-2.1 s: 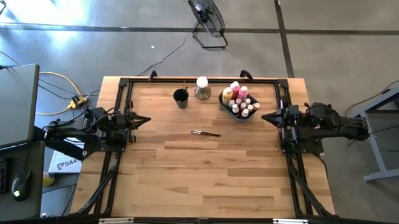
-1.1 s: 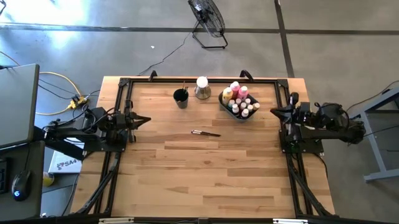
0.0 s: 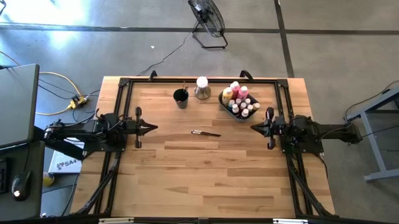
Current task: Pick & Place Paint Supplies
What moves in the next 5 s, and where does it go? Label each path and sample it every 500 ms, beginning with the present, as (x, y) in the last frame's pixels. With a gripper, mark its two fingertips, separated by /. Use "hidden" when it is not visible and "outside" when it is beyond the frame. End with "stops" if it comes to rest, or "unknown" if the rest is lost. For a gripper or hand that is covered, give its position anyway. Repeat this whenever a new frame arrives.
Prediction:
robot's left gripper: (158, 127)/(158, 127) (158, 130)/(158, 130) (158, 130)/(158, 130) (158, 127)/(158, 127) (163, 123)/(163, 123) (169, 124)/(169, 125) (172, 128)/(172, 128) (184, 131)/(184, 131) (184, 139)/(184, 139) (189, 136)/(189, 139) (189, 128)/(189, 134)
robot's right gripper: (251, 127)/(251, 127) (251, 128)/(251, 128) (251, 128)/(251, 128) (252, 126)/(252, 126) (246, 124)/(246, 124) (232, 125)/(232, 125) (223, 131)/(223, 131) stops

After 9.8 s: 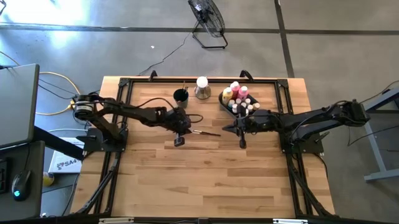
thin paintbrush: (206, 133) (209, 127) (211, 122) stops
robot's left gripper: (191, 133)/(191, 133) (193, 127)/(193, 127) (196, 121)/(196, 121) (195, 122)/(195, 122) (195, 122)/(195, 122) (195, 122)/(195, 122) (195, 122)/(195, 122) (195, 123)/(195, 123) (195, 120)/(195, 123) (188, 115)/(189, 121) (189, 108)/(190, 114)
robot's right gripper: (223, 129)/(223, 129) (223, 127)/(223, 127) (219, 132)/(220, 125) (212, 129)/(213, 121) (212, 125)/(214, 119) (213, 124)/(214, 120) stops

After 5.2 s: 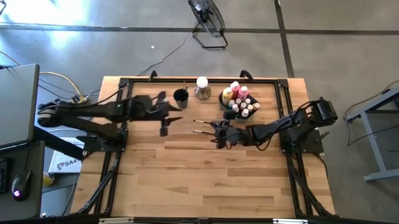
thin paintbrush: (209, 123) (199, 123) (195, 123) (185, 125) (181, 125) (181, 125) (181, 126) (180, 125) (176, 123) (173, 120) (163, 105)
robot's left gripper: (184, 110)/(184, 116) (170, 119)/(169, 125) (165, 119)/(165, 126) (166, 120)/(166, 126) (168, 121)/(167, 128) (173, 120)/(173, 127) (177, 122)/(176, 128) (176, 124)/(176, 126) (177, 124)/(177, 125) (175, 119)/(175, 120) (168, 100)/(168, 100)
robot's right gripper: (212, 124)/(212, 123) (199, 124)/(199, 124) (195, 123)/(195, 123) (182, 125)/(182, 124) (179, 126)/(179, 126) (179, 127)/(179, 126) (179, 127)/(179, 127) (179, 127)/(179, 127) (179, 128)/(179, 126) (184, 125)/(186, 118) (195, 124)/(195, 121)

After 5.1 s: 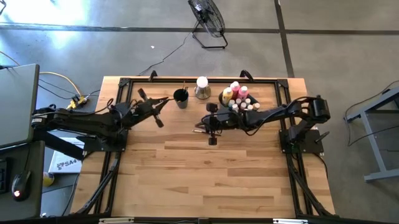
thin paintbrush: (161, 101) (164, 91) (171, 90) (177, 93) (180, 95) (182, 95) stops
robot's left gripper: (169, 98)/(169, 99) (169, 87)/(170, 88) (176, 86)/(177, 87) (178, 89)/(178, 90) (177, 88)/(178, 90) (175, 83)/(178, 88) (165, 78)/(169, 83) (165, 92)/(167, 98) (168, 113)/(169, 120) stops
robot's right gripper: (195, 126)/(195, 126) (196, 130)/(196, 130) (196, 129)/(196, 129) (196, 129)/(196, 129) (196, 129)/(196, 129) (196, 129)/(196, 129) (196, 129)/(196, 129) (198, 127)/(199, 126) (201, 125)/(201, 125) (203, 130)/(203, 130) (201, 135)/(201, 135)

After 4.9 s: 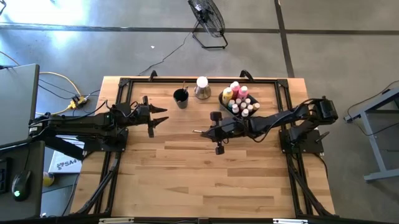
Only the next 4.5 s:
dark-handled paintbrush: (206, 133) (206, 133) (206, 133) (206, 133) (206, 133) (206, 133) (206, 133) (206, 133) (206, 130) (206, 124)
robot's right gripper: (202, 136)/(202, 136) (201, 131)/(201, 131) (194, 129)/(194, 129) (193, 128)/(193, 128) (192, 129)/(192, 129) (193, 132)/(193, 127) (193, 132)/(194, 127) (194, 131)/(194, 129) (195, 129)/(195, 128) (192, 124)/(192, 124)

